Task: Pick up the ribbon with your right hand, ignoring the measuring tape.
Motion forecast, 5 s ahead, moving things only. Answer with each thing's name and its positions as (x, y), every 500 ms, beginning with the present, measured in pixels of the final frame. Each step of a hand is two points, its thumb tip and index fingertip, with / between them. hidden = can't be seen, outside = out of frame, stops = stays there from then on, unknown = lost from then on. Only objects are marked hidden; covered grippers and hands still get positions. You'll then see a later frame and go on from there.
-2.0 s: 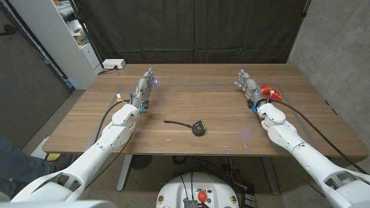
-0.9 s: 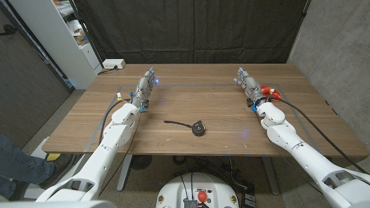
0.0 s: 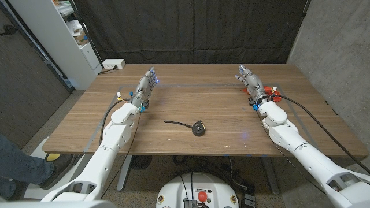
right robot hand: (235, 76)/(241, 65) (235, 73)/(241, 62) (236, 71)/(240, 61) (236, 67)/(240, 59) (236, 63)/(241, 57) (236, 60)/(241, 55) (235, 61)/(242, 54) (236, 60)/(244, 53) (236, 63)/(246, 53) (237, 66)/(246, 54) (237, 67)/(246, 55)

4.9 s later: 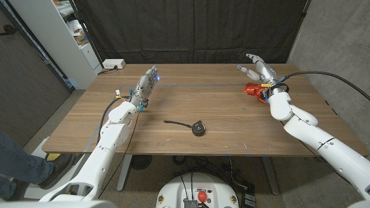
right robot hand: (238, 66)/(246, 55) (237, 69)/(245, 57) (237, 71)/(245, 59) (239, 72)/(246, 59) (240, 73)/(248, 59) (242, 74)/(249, 60) (242, 75)/(250, 60) (242, 76)/(250, 62) (242, 77)/(250, 63) (243, 78)/(250, 65) (243, 79)/(251, 66)

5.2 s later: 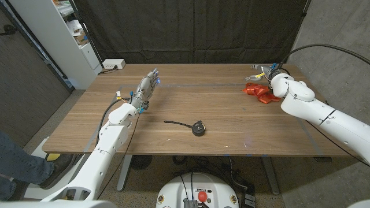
left robot hand: (158, 81)/(156, 68) (158, 81)/(156, 69) (157, 83)/(156, 70) (157, 83)/(156, 70) (158, 84)/(157, 72) (158, 85)/(157, 72) (158, 86)/(158, 73) (158, 86)/(158, 73) stops
right robot hand: (243, 79)/(251, 67) (243, 81)/(251, 69) (243, 82)/(251, 71) (243, 84)/(251, 73) (243, 86)/(251, 75) (244, 87)/(252, 77) (245, 89)/(253, 79) (246, 90)/(254, 82) (247, 91)/(254, 84) stops

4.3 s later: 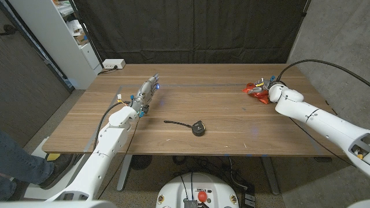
red ribbon: (260, 93) (258, 93) (256, 94) (255, 93) (256, 93) (256, 93) (256, 92) (257, 89) (257, 85) (257, 82) (257, 78)
right robot hand: (247, 92)/(254, 86) (248, 92)/(253, 86) (248, 91)/(251, 86) (251, 91)/(253, 86) (253, 90)/(254, 86) (255, 88)/(256, 84) (257, 83)/(258, 79) (259, 76)/(260, 72) (261, 71)/(262, 67) (262, 66)/(263, 61) (264, 61)/(264, 56)

